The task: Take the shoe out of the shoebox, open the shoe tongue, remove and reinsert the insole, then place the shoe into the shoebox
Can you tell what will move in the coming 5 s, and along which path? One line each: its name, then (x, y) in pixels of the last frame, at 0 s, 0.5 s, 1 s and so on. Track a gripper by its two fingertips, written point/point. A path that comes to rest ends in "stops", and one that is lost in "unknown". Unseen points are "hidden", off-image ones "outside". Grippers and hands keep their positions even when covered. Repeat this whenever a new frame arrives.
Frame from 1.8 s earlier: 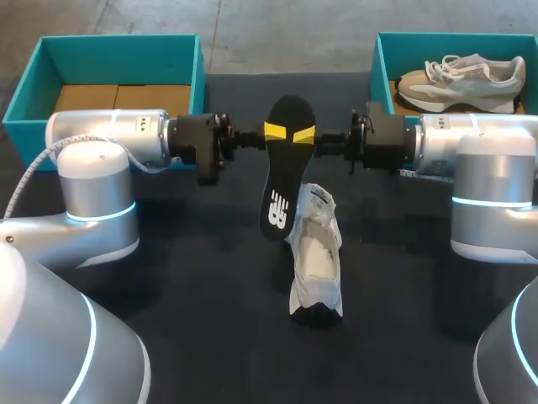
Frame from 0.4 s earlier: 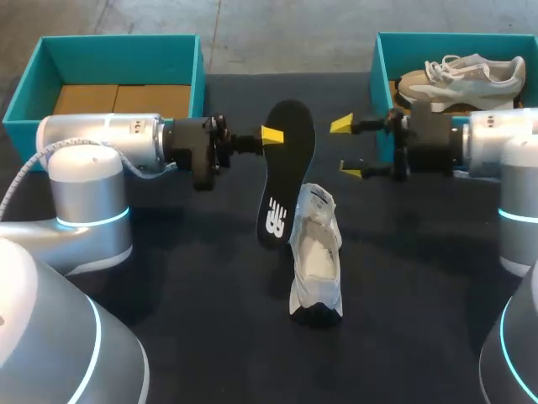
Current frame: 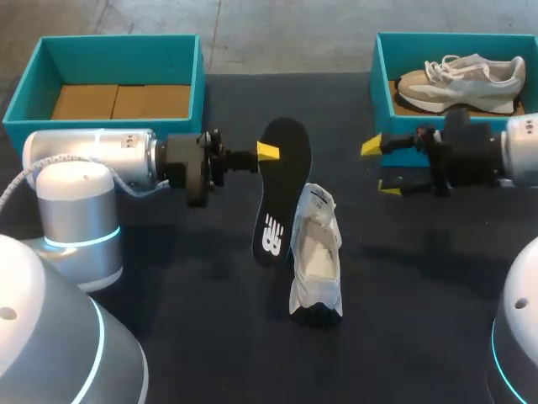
black insole with white logo: (282, 189) (287, 215) (287, 215) (289, 231) (290, 251) (302, 260) (308, 263) (308, 274) (304, 276) stops
robot's left gripper: (278, 151)/(278, 153) (281, 175)/(281, 178) (280, 178)/(280, 180) (283, 190)/(283, 193) (285, 212)/(284, 215) (295, 224)/(295, 227) (304, 233)/(304, 236) (307, 252)/(307, 255) (302, 260)/(302, 264) (300, 259)/(300, 262) (304, 262)/(304, 266)
robot's right gripper: (359, 149)/(374, 181) (394, 168)/(416, 197) (412, 165)/(437, 194) (430, 172)/(457, 201) (451, 179)/(482, 206) stops

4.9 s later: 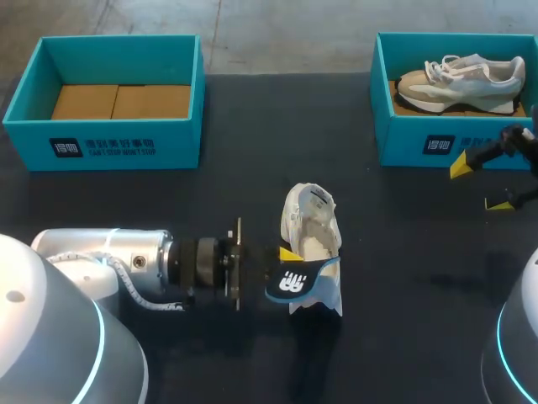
black insole with white logo: (303, 275) (304, 273) (308, 274) (311, 274) (311, 274) (312, 273) (314, 273) (317, 272) (316, 272) (314, 278) (316, 281)
robot's left gripper: (302, 260)/(302, 263) (305, 259)/(305, 262) (311, 260)/(311, 263) (313, 259)/(313, 262) (309, 260)/(308, 263) (306, 254)/(306, 257) (308, 256)/(308, 258) (311, 255)/(311, 257) (310, 255)/(309, 257) (308, 253)/(308, 259) (309, 249)/(308, 262)

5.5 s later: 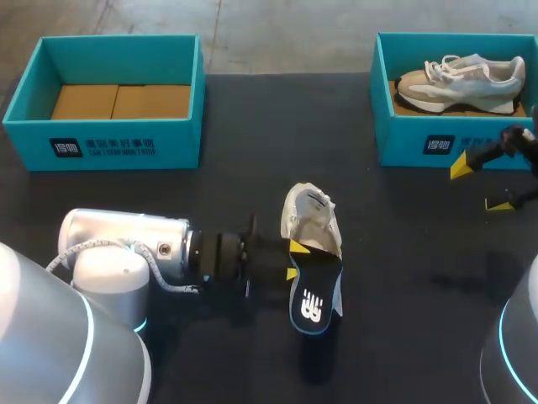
black insole with white logo: (316, 283) (316, 282) (315, 274) (315, 266) (316, 261) (317, 260) (317, 259) (316, 259) (316, 258) (317, 255) (317, 252)
robot's left gripper: (309, 253)/(308, 267) (307, 256)/(305, 270) (306, 262)/(305, 264) (304, 259)/(304, 261) (307, 254)/(306, 256) (308, 254)/(308, 256) (310, 247)/(307, 265) (313, 253)/(311, 270) (308, 261)/(308, 264) (307, 263)/(307, 265) (310, 259)/(310, 261)

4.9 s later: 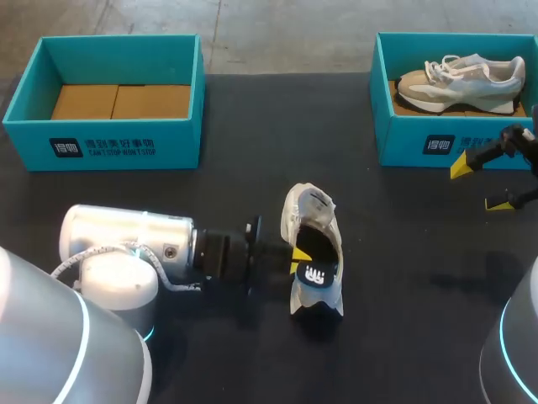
robot's left gripper: (309, 261)/(309, 263) (311, 254)/(310, 256) (314, 251)/(312, 263) (313, 257)/(312, 265) (310, 264)/(309, 266) (314, 257)/(313, 259) (319, 250)/(316, 265) (315, 259)/(314, 264) (311, 260)/(311, 261) (315, 257)/(315, 258) (317, 253)/(315, 266)

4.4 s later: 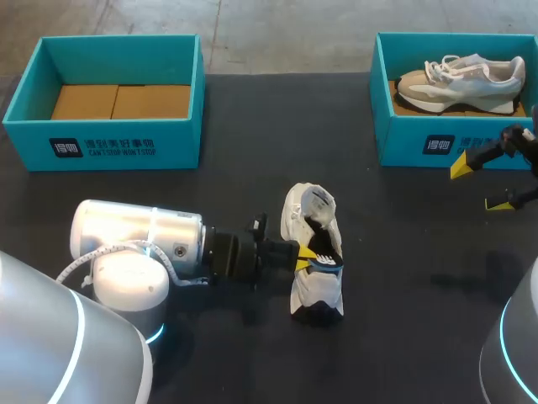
robot's left gripper: (315, 257)/(315, 259) (318, 251)/(315, 265) (316, 263)/(316, 265) (313, 260)/(312, 262) (316, 257)/(316, 262) (313, 255)/(311, 266) (309, 262)/(309, 263) (314, 259)/(314, 260) (315, 243)/(310, 263) (298, 228)/(291, 245) (296, 211)/(286, 224)

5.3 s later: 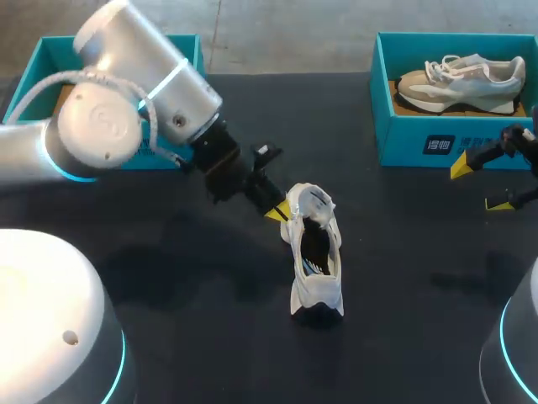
robot's left gripper: (290, 216)/(287, 218) (287, 210)/(286, 211) (290, 209)/(289, 209) (302, 225)/(301, 225) (309, 237)/(308, 237) (309, 247)/(309, 247) (316, 258)/(316, 257) (311, 263)/(311, 262) (313, 260)/(312, 260) (307, 261)/(306, 261) (306, 268)/(306, 268)

